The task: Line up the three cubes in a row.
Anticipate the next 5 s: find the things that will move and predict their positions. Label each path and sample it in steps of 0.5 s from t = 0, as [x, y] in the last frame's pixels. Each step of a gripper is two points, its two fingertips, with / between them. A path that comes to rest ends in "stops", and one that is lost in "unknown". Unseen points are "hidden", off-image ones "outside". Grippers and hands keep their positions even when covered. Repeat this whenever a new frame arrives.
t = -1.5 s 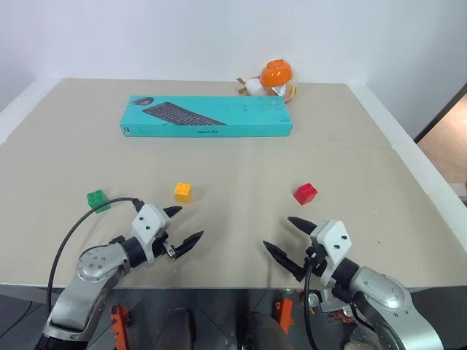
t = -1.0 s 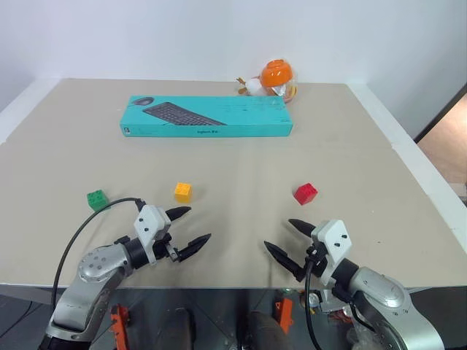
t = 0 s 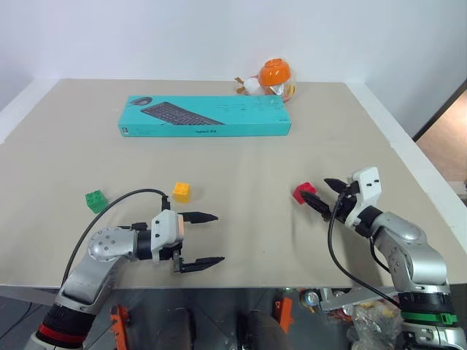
red toy brick: [305, 194] [285, 198] [265, 201] [249, 209] stops
green toy brick: [98, 201] [98, 201] [98, 201] [98, 201] [98, 201] [98, 201] [98, 201] [98, 201] [97, 200] [96, 198] [112, 187]
left gripper: [218, 218]/[225, 257] [212, 216]/[222, 252] [207, 214]/[219, 247] [192, 217]/[208, 247] [192, 218]/[208, 248] [157, 195]/[182, 217] [64, 201]/[105, 192] [77, 196]/[114, 192] [83, 196]/[114, 194] [87, 198]/[107, 197] [104, 190]/[120, 190]
right gripper: [323, 179]/[300, 191] [297, 185]/[281, 198] [272, 191]/[262, 206] [251, 198]/[246, 214] [249, 199]/[246, 217] [241, 178]/[237, 211] [244, 168]/[230, 198] [244, 166]/[229, 195] [242, 171]/[229, 202] [237, 178]/[228, 214] [235, 182]/[228, 219]

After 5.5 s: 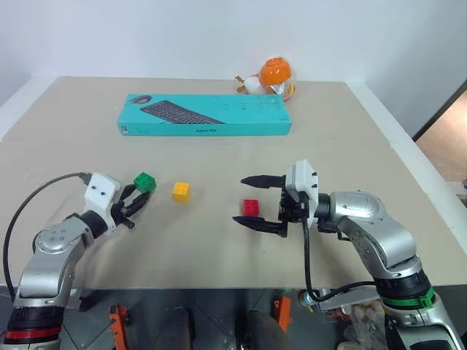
green toy brick: [144, 183] [161, 162] [199, 203] [208, 212] [210, 213] stops
left gripper: [137, 184]/[150, 192] [153, 163]/[165, 174] [192, 199]/[198, 212] [201, 207]/[205, 221] [204, 208]/[207, 222] [206, 209]/[209, 223] [204, 207]/[207, 233] [196, 196]/[203, 226] [168, 159]/[186, 183] [172, 172]/[186, 193] [180, 177]/[188, 196]
right gripper: [240, 181]/[232, 217] [252, 181]/[242, 217] [261, 183]/[250, 219] [262, 185]/[251, 221] [261, 187]/[250, 224] [259, 190]/[250, 226] [259, 190]/[250, 227] stops

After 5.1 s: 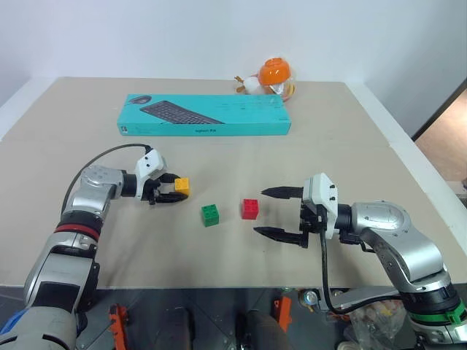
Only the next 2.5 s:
yellow toy brick: [182, 187] [181, 201] [176, 222] [174, 220] stops
left gripper: [181, 178]/[188, 196] [178, 196]/[184, 210] [174, 216]/[179, 232] [172, 213]/[177, 232] [171, 197]/[176, 223] [170, 179]/[177, 206]
right gripper: [261, 192]/[253, 228] [263, 192]/[255, 229] [265, 193]/[257, 229] [265, 196]/[258, 233] [267, 190]/[258, 226] [267, 178]/[257, 212]

